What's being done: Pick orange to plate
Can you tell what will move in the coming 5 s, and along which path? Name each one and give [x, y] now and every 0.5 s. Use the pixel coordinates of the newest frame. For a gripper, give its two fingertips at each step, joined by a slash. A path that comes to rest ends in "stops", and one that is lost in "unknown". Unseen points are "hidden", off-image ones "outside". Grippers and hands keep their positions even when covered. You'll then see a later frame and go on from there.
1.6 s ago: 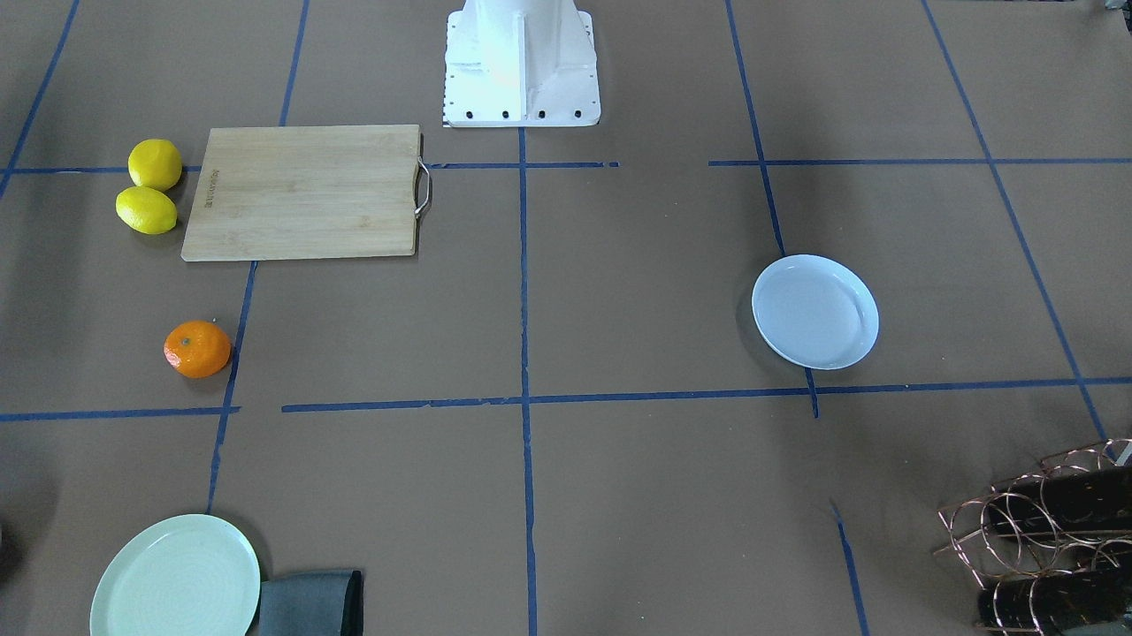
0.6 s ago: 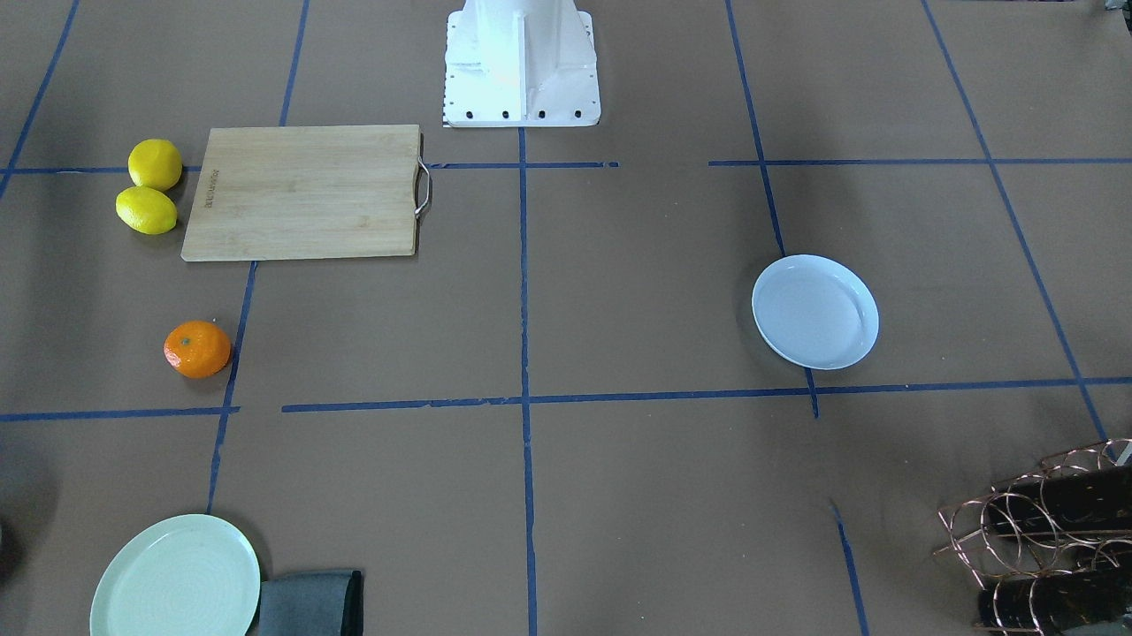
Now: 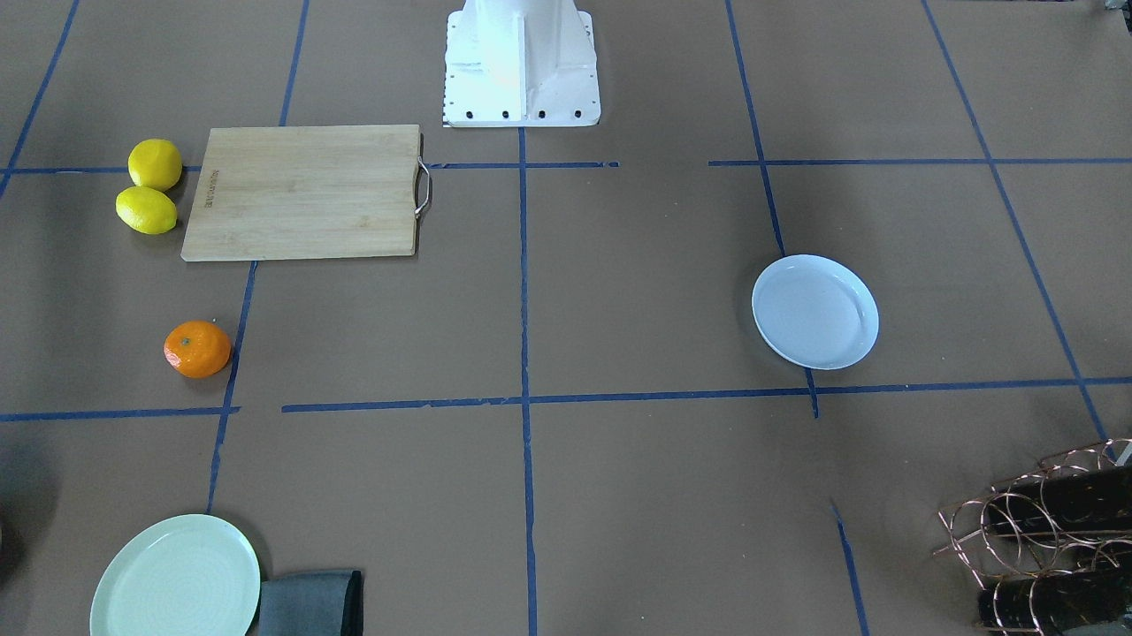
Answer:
pale blue plate: [815, 311] [815, 311] [815, 311] [815, 311] [815, 311] [789, 313] [763, 315] [709, 320] [618, 328] [539, 335] [532, 329]
robot's left gripper: outside [1115, 273]/[1041, 236] [980, 297]/[920, 282] [918, 310]/[876, 308] [893, 316]/[859, 314] [873, 324]/[856, 323] [847, 319]/[845, 319] [763, 338]/[761, 338] [638, 361]/[636, 360] [601, 351]/[600, 351] [587, 343]/[585, 343]

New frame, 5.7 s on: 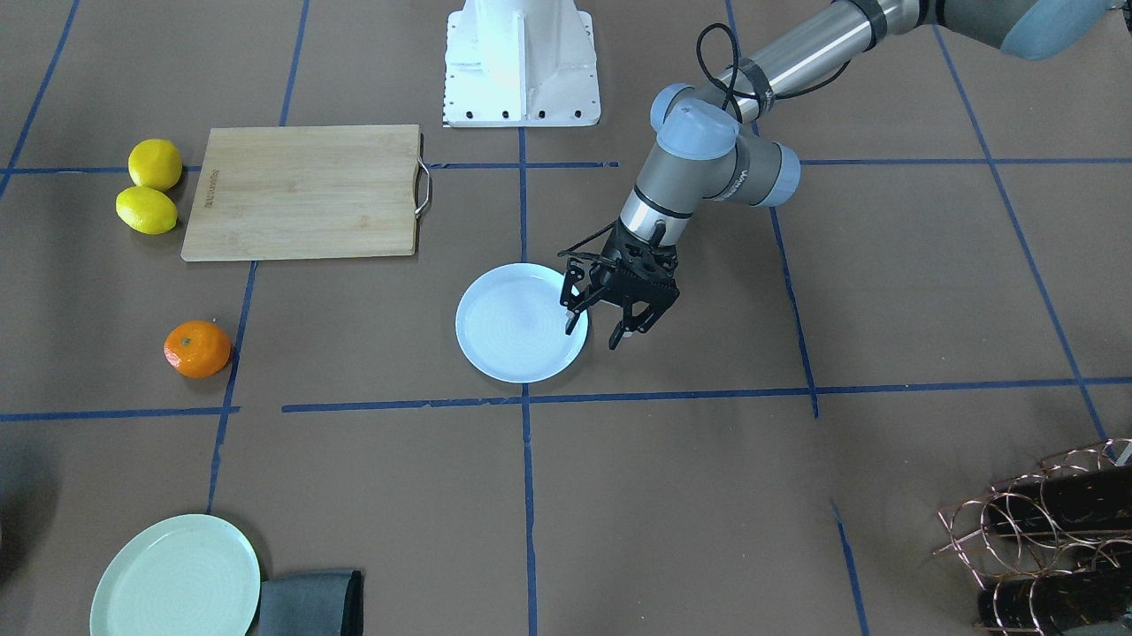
orange: [196, 348] [196, 348] [196, 348] [196, 348] [196, 348] [196, 348] [196, 348] [196, 348] [231, 346] [351, 339] [471, 332]
robot's left gripper: [605, 347]/[569, 334] [767, 343]/[700, 314] [1072, 336]/[988, 309] outside outside stops
robot's right gripper: outside outside outside [6, 237]/outside [106, 261]/[23, 287] [210, 318]/[137, 338] [232, 345]/[162, 363] [235, 351]/[167, 367] [238, 353]/[182, 367] [348, 347]/[293, 356] [515, 348]/[460, 349]

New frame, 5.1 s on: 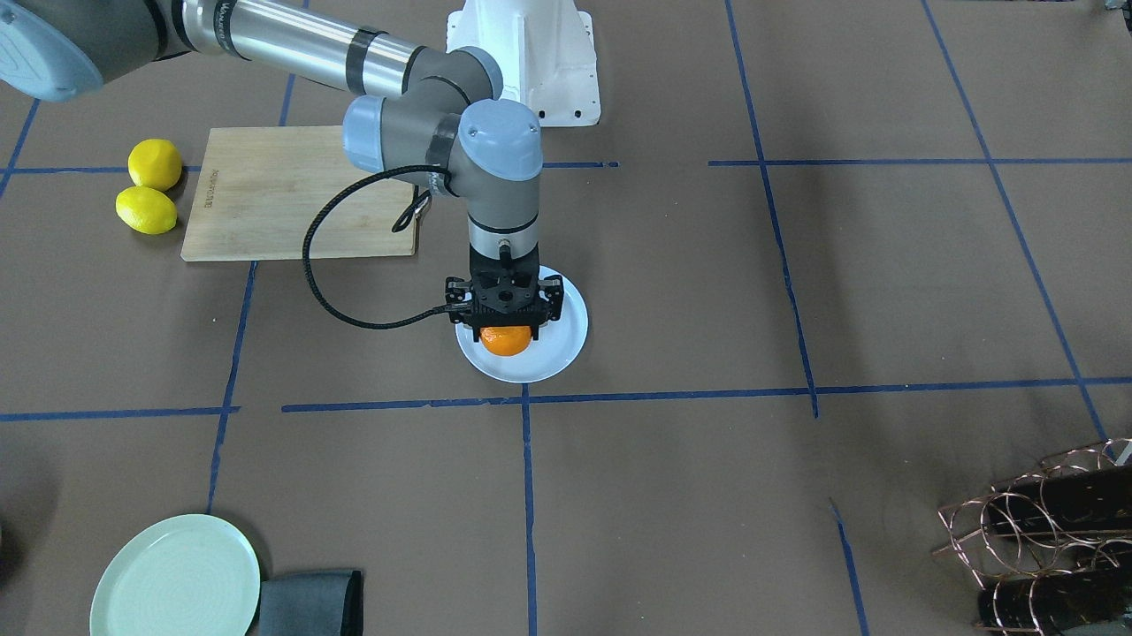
robot's right gripper: [535, 345]/[482, 346] [547, 339]/[496, 339] [557, 335]/[494, 336] [495, 347]/[424, 351] [220, 330]/[134, 351] outside outside outside stops

